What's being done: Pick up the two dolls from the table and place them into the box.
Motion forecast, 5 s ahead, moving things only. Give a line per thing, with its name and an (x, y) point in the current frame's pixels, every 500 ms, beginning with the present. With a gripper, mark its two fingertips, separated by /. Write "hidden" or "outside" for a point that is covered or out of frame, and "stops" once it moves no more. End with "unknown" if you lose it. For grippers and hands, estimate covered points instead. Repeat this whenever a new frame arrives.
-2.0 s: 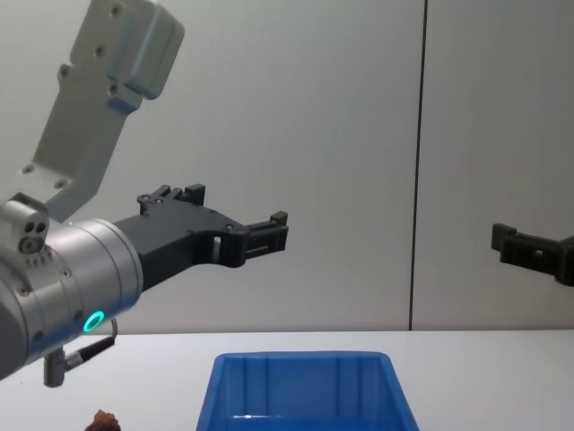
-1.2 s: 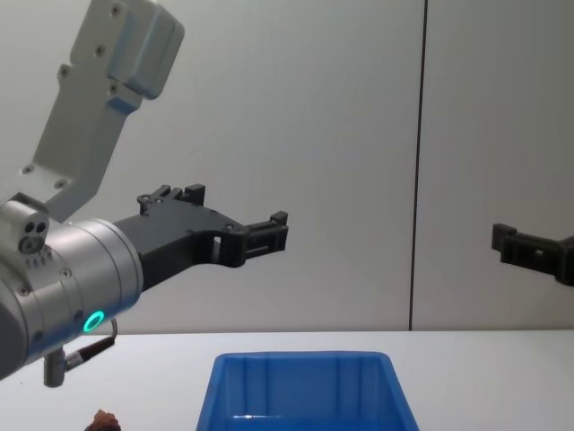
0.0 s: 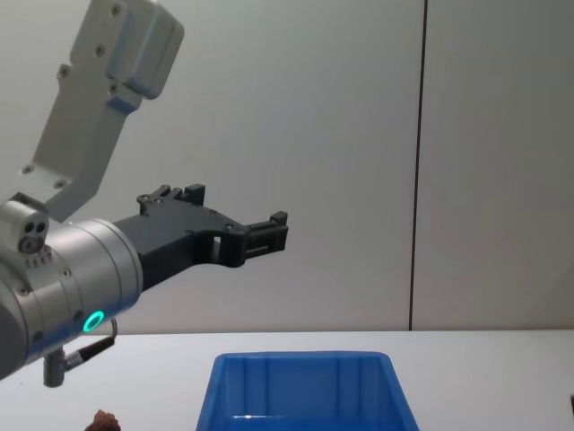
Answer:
right gripper: (572, 407)/(572, 384) outside outside outside outside (549, 394)/(572, 376) (473, 391)/(510, 368) (396, 388)/(447, 359) (320, 384)/(383, 350) (400, 377)/(466, 351) (488, 412)/(543, 387)

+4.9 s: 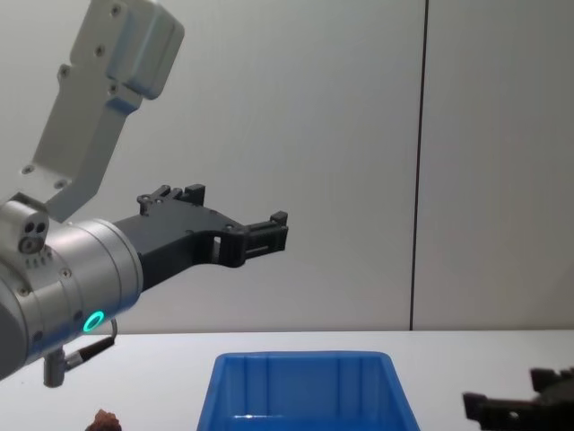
pink toy pig: hidden hidden hidden hidden (506, 414) (496, 359) (427, 337) (404, 427) hidden hidden hidden
left gripper: (197, 198)/(282, 229) (197, 198)/(282, 229) (197, 198)/(282, 229) (197, 198)/(282, 229) (197, 198)/(282, 229) (197, 198)/(282, 229) (197, 198)/(282, 229) (197, 198)/(282, 229) (197, 198)/(282, 229) (178, 211)/(263, 242) (129, 243)/(218, 275)
right gripper: (468, 407)/(535, 382) (565, 429)/(572, 409) outside outside outside (477, 356)/(508, 346) (400, 322)/(432, 310) (351, 358)/(394, 341) (404, 360)/(460, 341) (446, 362)/(510, 342) (474, 362)/(537, 343)

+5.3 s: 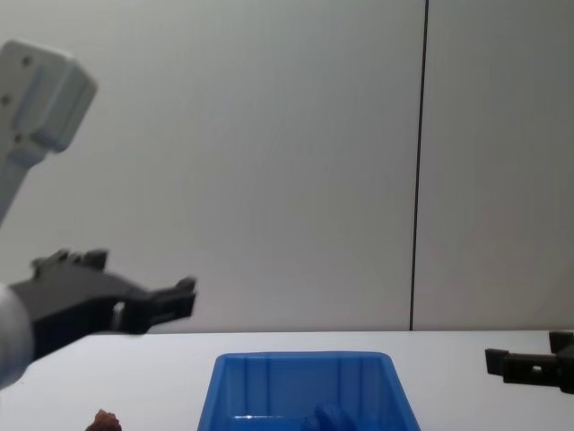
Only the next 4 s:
brown toy lion: (103, 424) (103, 424) (103, 424) (103, 424) (103, 424) (124, 422) (143, 398) (188, 348) (259, 422)
left gripper: (100, 263)/(190, 295) (50, 337)/(142, 366) (26, 400)/(117, 427) outside outside outside outside (161, 336)/(195, 353) (210, 288)/(257, 312)

